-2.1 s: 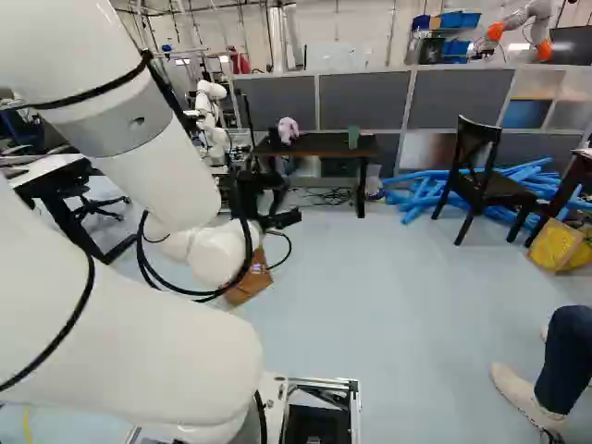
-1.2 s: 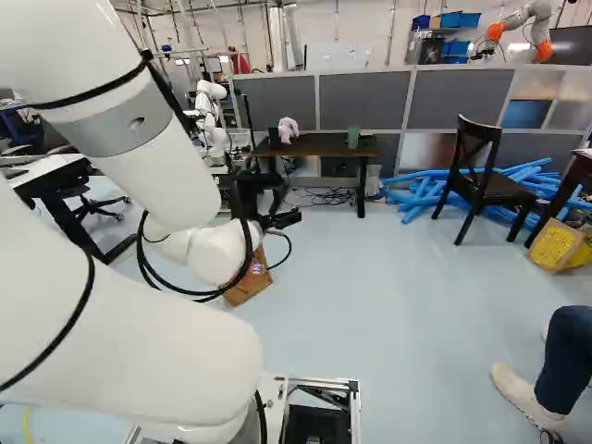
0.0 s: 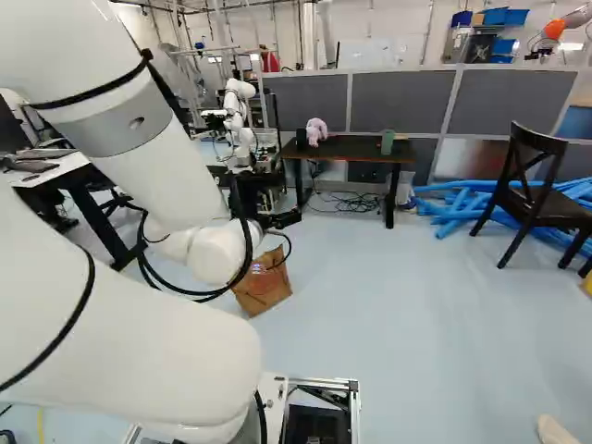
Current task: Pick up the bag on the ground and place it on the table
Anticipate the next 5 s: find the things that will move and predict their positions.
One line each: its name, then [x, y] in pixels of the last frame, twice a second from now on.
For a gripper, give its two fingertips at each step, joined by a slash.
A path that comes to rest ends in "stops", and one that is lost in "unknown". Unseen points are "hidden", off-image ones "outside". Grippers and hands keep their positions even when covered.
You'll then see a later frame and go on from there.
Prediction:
brown paper bag: [261, 283] [271, 290] [275, 299] [280, 308] [283, 313] stops
robot gripper: [300, 216]/[265, 203] [300, 216]/[265, 203] [300, 216]/[265, 203] [300, 216]/[265, 203] [299, 214]/[265, 202] [298, 212]/[265, 200] [298, 213]/[266, 202] [299, 219]/[268, 207] [299, 226]/[268, 214] [295, 233]/[265, 221] [289, 240]/[261, 228]

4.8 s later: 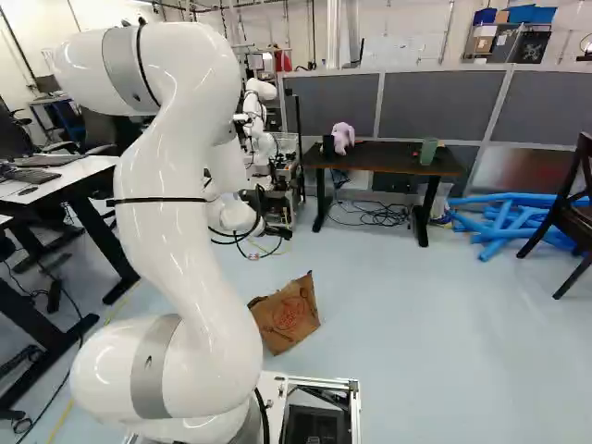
robot gripper: [291, 236]/[263, 224] [286, 246]/[258, 234] [285, 260]/[258, 246] [283, 274]/[257, 260] [280, 288]/[256, 273] [280, 295]/[258, 280] [282, 301]/[260, 285] [283, 305]/[262, 290] [286, 310]/[265, 293] [285, 309]/[268, 294] [283, 306]/[272, 296]

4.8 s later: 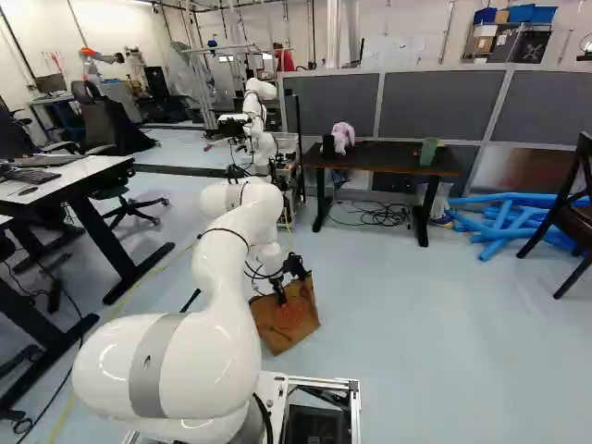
brown paper bag: [283, 314] [282, 313] [281, 308] [280, 306] [278, 305] [277, 303] [275, 302] [274, 301] [272, 301] [269, 299] [267, 296]
robot gripper: [284, 308]/[270, 295] [281, 303]/[275, 297] [280, 301]/[278, 297] [279, 299]/[276, 295] [277, 297]/[275, 293] [275, 295]/[273, 291] [273, 294]/[270, 290] [271, 293]/[268, 289] [268, 292]/[265, 289] [265, 292]/[263, 289] [263, 290]/[260, 286]

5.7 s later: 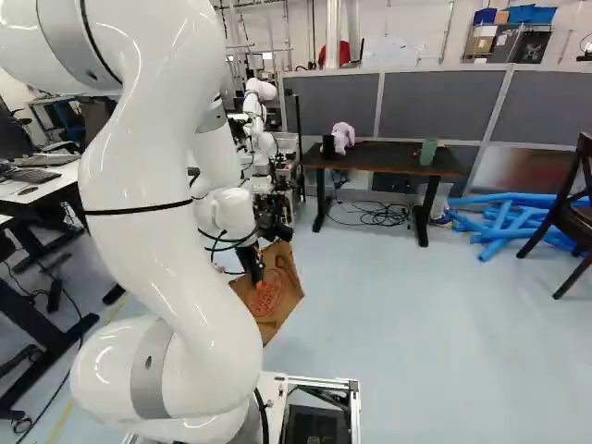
brown paper bag: [265, 291] [263, 286] [261, 281] [257, 274] [253, 267] [249, 261] [249, 255] [250, 244] [251, 232] [253, 221] [255, 211]
robot gripper: [260, 287]/[257, 283] [260, 280]/[257, 277] [259, 274]/[256, 270] [258, 267]/[256, 263] [256, 260]/[253, 256] [254, 252]/[251, 248] [256, 244]/[253, 240] [257, 232]/[255, 228] [259, 219]/[256, 216] [260, 207]/[258, 203] [262, 196]/[259, 192]

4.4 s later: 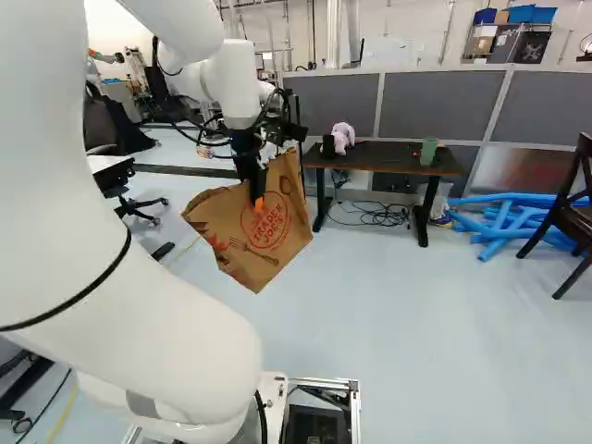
brown paper bag: [253, 223] [254, 213] [255, 207] stops
robot gripper: [260, 209]/[257, 205] [262, 198]/[259, 194] [263, 191]/[260, 187] stops

